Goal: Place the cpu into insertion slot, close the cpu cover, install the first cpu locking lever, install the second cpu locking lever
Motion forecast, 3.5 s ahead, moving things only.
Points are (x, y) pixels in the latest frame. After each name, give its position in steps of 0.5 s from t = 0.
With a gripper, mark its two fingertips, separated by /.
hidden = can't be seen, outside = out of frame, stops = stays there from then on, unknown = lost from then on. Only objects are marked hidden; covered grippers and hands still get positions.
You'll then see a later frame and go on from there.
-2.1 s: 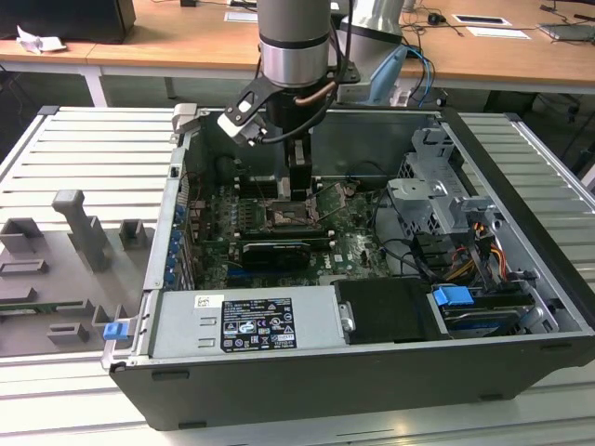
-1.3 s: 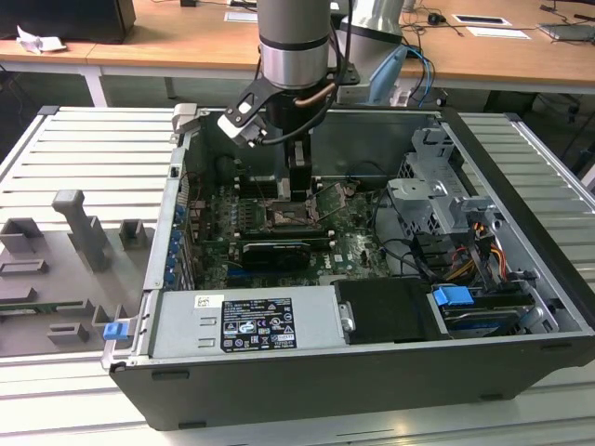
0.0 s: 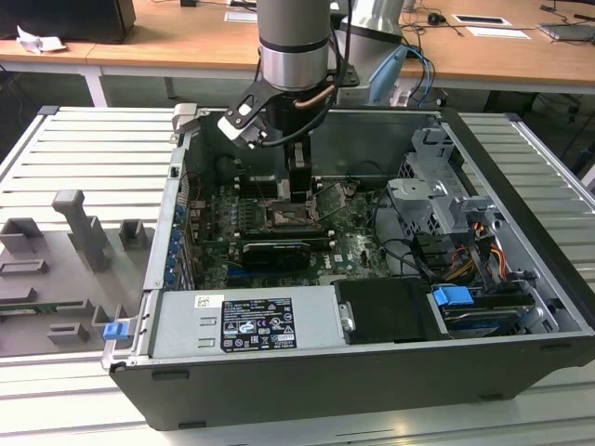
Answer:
silver square CPU: (296, 190) (295, 192) (294, 195) (293, 198) (292, 201) (291, 203) (291, 208) (290, 210)
gripper: (299, 206)/(296, 186) (298, 207)/(296, 187) (298, 209)/(295, 190) (297, 213)/(295, 193) (295, 215)/(293, 195) (293, 219)/(291, 200) (293, 223)/(290, 204) (292, 226)/(290, 207)

